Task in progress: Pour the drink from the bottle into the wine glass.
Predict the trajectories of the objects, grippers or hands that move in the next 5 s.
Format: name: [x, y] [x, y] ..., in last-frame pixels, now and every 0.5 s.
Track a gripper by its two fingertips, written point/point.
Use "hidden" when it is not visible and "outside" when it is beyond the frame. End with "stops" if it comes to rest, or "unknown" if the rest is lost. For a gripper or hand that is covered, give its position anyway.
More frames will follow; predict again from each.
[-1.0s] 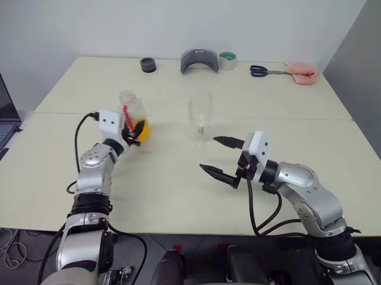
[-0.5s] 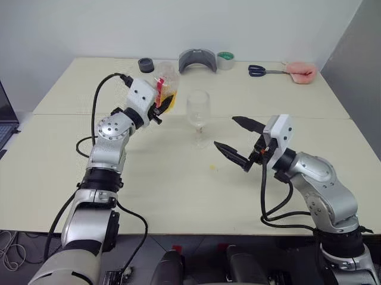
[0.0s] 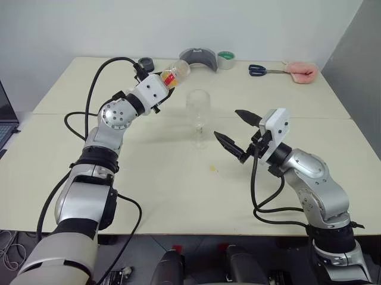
clear plastic bottle with red stripe: [171, 78] [174, 78] [172, 76] [171, 70] [170, 68] [169, 67] [167, 65] [167, 61] [169, 59] [168, 59] [159, 62]
left gripper: [175, 87]/[157, 74] [170, 88]/[171, 67] [167, 85]/[169, 65] [163, 78]/[167, 57] [160, 75]/[166, 54] [158, 74]/[164, 53] [156, 71]/[163, 50] [155, 65]/[163, 45] [156, 63]/[165, 43] [156, 63]/[165, 43] [159, 68]/[150, 56]
right gripper: [214, 131]/[235, 111] [215, 129]/[236, 110] [214, 128]/[235, 109] [214, 129]/[233, 108] [213, 131]/[231, 108] [211, 133]/[229, 110] [210, 135]/[227, 113] [208, 136]/[225, 114] [206, 138]/[224, 117] stops

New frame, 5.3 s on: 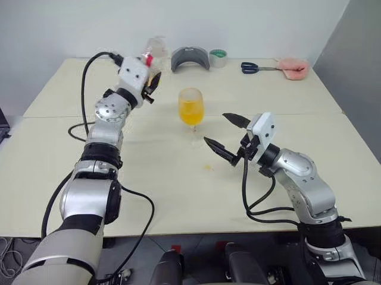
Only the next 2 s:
clear plastic bottle with red stripe: [152, 64] [137, 101] [133, 119] [134, 120] [138, 119]
left gripper: [161, 71]/[139, 65] [148, 105]/[125, 102] [146, 124]/[120, 120] [147, 134]/[118, 128] [142, 144]/[118, 142]
right gripper: [204, 137]/[222, 114] [193, 152]/[209, 127] [187, 159]/[202, 134] [195, 160]/[212, 138] [227, 157]/[249, 145]

